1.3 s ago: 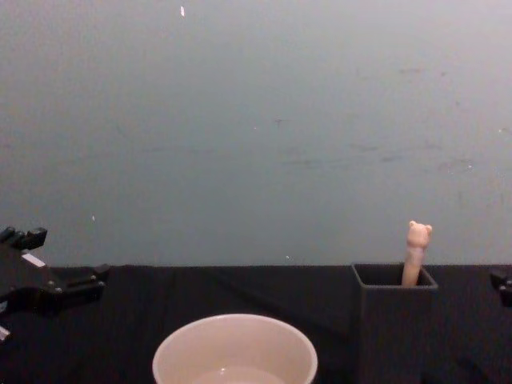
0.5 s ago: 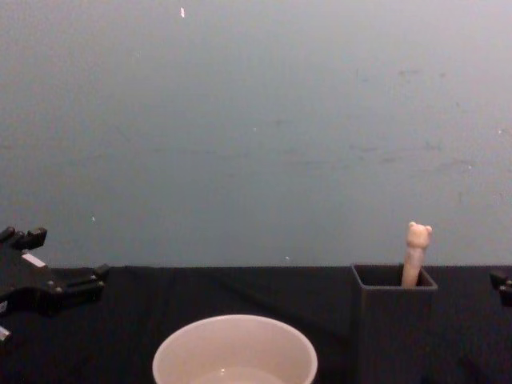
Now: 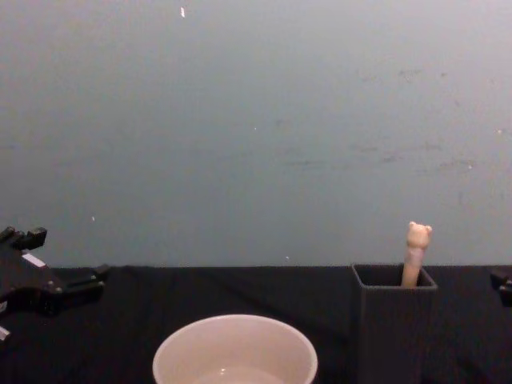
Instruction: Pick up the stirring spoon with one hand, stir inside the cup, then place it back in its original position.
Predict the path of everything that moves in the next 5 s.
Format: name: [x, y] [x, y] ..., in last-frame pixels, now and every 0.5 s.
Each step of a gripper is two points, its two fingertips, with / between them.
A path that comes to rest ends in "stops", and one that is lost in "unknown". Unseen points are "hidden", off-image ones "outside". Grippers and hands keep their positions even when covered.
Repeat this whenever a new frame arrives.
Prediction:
spoon with bear-shaped handle: [406, 302] [406, 302] [406, 302] [406, 302] [406, 302] [406, 302] [406, 302] [406, 302] [409, 302] [410, 302] [411, 266]
robot's right gripper: [500, 278]/outside [499, 266]/outside [493, 271]/outside [438, 266]/[488, 239] [396, 247]/[446, 226] [384, 248]/[433, 231] [383, 248]/[432, 231] [387, 246]/[425, 233] [401, 242]/[416, 237] [404, 241]/[415, 238] [406, 215]/[418, 212]

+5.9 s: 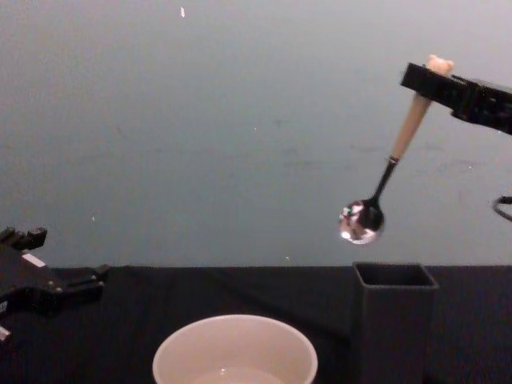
spoon with bear-shaped handle: [398, 150] [328, 195] [285, 269] [262, 311] [240, 329] [249, 337] [265, 341] [261, 346] [248, 323] [250, 313] [264, 325]
robot's right gripper: [409, 76]/[419, 77] [327, 116]/[337, 115] [278, 193]/[288, 188] [248, 247]/[259, 238] [221, 261]/[232, 253] [245, 238]/[256, 232] [277, 249]/[287, 242] [240, 277]/[250, 268] [217, 250]/[227, 244] [236, 238]/[246, 232] [247, 251]/[257, 244]

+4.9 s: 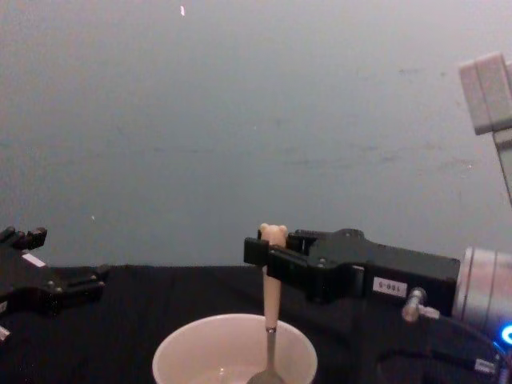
spoon with bear-shaped handle: [271, 322] [234, 328] [242, 313] [256, 321] [243, 335] [246, 301] [264, 270] [314, 210] [360, 167] [382, 185] [403, 202]
robot's right gripper: [253, 248]/[262, 241] [204, 265]/[215, 258] [222, 235]/[232, 230] [254, 250]/[264, 244] [217, 260]/[227, 253] [231, 226]/[241, 222] [252, 201]/[263, 198] [307, 129]/[317, 130] [385, 79]/[395, 82] [426, 85]/[436, 89] [421, 122]/[432, 124]

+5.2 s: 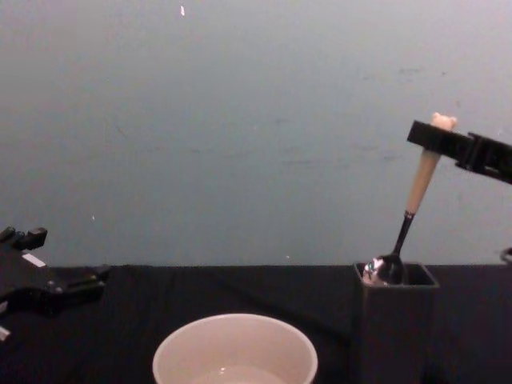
spoon with bear-shaped handle: [410, 208] [406, 252] [401, 288] [401, 295] [402, 296] [402, 296] [404, 301] stops
robot's right gripper: [418, 136]/[428, 138] [405, 190]/[416, 191] [397, 222]/[408, 222] [396, 227]/[407, 227] [397, 227]/[407, 227] [397, 226]/[408, 226] [387, 225]/[413, 225] [377, 226]/[425, 226] [373, 222]/[421, 220] [412, 128]/[472, 124] [460, 218]/outside

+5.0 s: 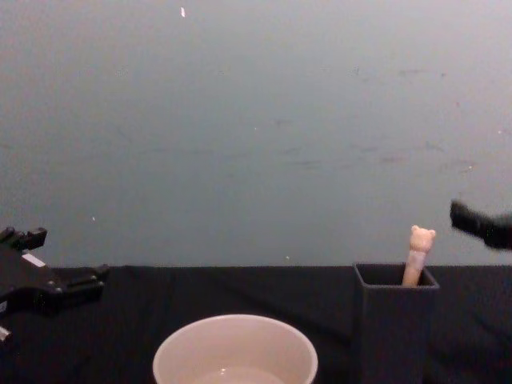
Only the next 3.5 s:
robot's right gripper: [459, 212]/outside [466, 256]/outside stops

